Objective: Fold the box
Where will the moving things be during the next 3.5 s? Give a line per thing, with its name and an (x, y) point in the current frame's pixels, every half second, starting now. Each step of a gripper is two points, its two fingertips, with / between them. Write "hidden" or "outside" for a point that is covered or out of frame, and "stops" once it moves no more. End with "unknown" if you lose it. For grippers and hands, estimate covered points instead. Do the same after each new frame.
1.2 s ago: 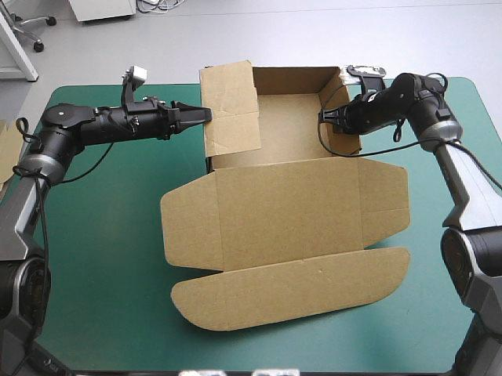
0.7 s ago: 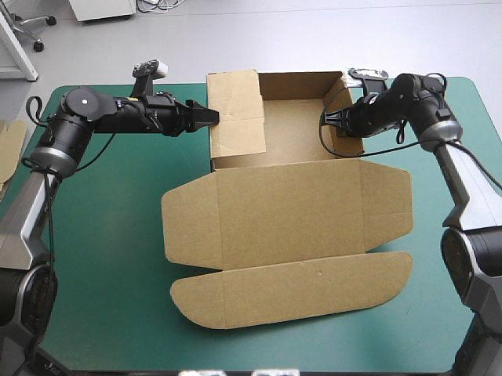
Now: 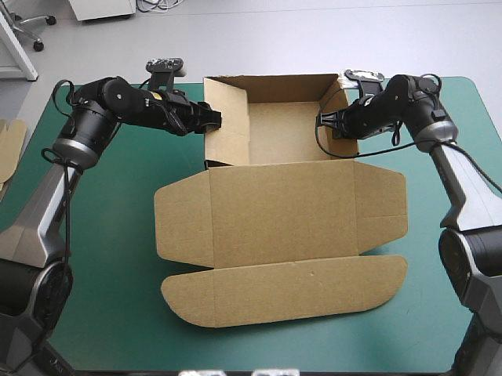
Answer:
brown cardboard box: (281, 205) (275, 202) (282, 206) (274, 215) (270, 224) (270, 225) (266, 227) (264, 228)
left gripper: (221, 117)/(220, 124) (232, 113)/(230, 120) (240, 123)/(238, 130) (239, 134)/(237, 142) (241, 141)/(239, 149) (241, 141)/(240, 149) (238, 141)/(236, 148) (232, 139)/(231, 146)
right gripper: (318, 117)/(318, 124) (316, 117)/(316, 124) (319, 122)/(319, 129) (308, 134)/(308, 141) (303, 145)/(303, 152) (302, 149)/(302, 156) (303, 152)/(303, 159) (307, 146)/(307, 154)

